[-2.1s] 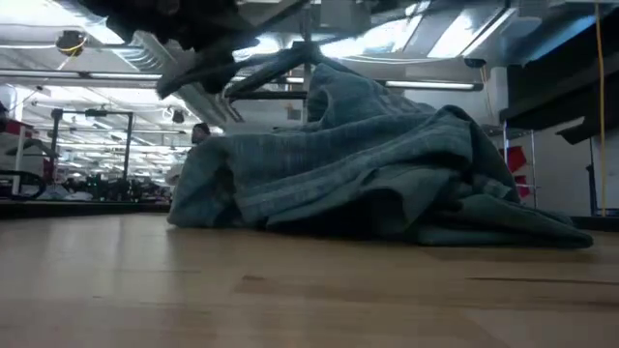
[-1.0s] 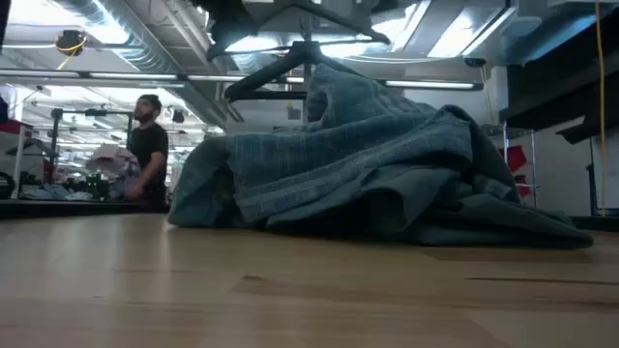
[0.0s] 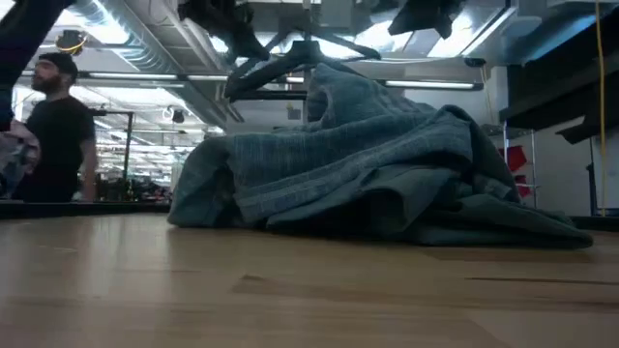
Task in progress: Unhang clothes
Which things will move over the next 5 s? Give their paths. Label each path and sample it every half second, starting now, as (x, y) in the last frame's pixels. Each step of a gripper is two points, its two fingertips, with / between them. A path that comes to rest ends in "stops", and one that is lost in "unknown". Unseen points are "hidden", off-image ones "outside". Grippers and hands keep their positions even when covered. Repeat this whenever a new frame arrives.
black clothes hanger: (304, 47) (310, 52) (317, 56) (321, 61) (316, 64) (310, 67) (296, 68) (292, 69) (297, 71) stops
left gripper: (263, 59)/(269, 54) (273, 65)/(279, 60) (282, 71)/(288, 66) (289, 77)/(295, 71) (285, 80)/(291, 72) (281, 82)/(287, 73) (249, 78)/(275, 68) (230, 73)/(266, 68) (224, 67)/(264, 66) (225, 64)/(265, 64) (219, 31)/(256, 31)
right gripper: (390, 33)/(446, 38) (390, 36)/(446, 40) (390, 38)/(447, 42) (390, 41)/(447, 44) (389, 45)/(445, 47) (387, 49)/(444, 49) (387, 50)/(445, 51) (385, 53)/(443, 54) (382, 55)/(441, 58) (380, 57)/(438, 60) (376, 64)/(435, 69)

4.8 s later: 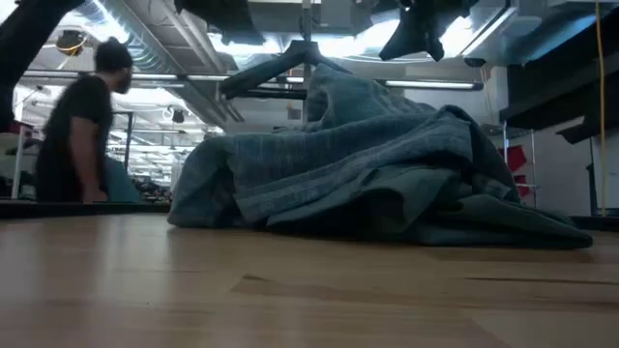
blue denim garment: (366, 172) (366, 172) (366, 172) (366, 172) (366, 172) (366, 172) (366, 172) (346, 167) (340, 169) (342, 170) (309, 159)
left gripper: (225, 44)/(265, 43) (209, 12)/(244, 14) outside outside (279, 54)/(344, 23) (339, 53)/(348, 20) (318, 77)/(336, 46) (310, 80)/(326, 54) (302, 64)/(320, 53) (283, 99)/(298, 85) outside
right gripper: (380, 59)/(439, 62) (369, 72)/(428, 79) (348, 76)/(413, 91) (367, 74)/(456, 72) (452, 92)/(553, 50) (535, 130)/(617, 104) (547, 190)/(617, 174) (457, 169)/(497, 159) (435, 116)/(466, 123) (476, 109)/(517, 128) outside

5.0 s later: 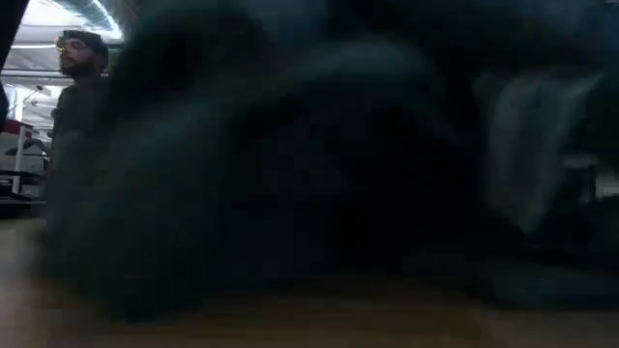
blue denim garment: (309, 159) (309, 165) (309, 171) stops

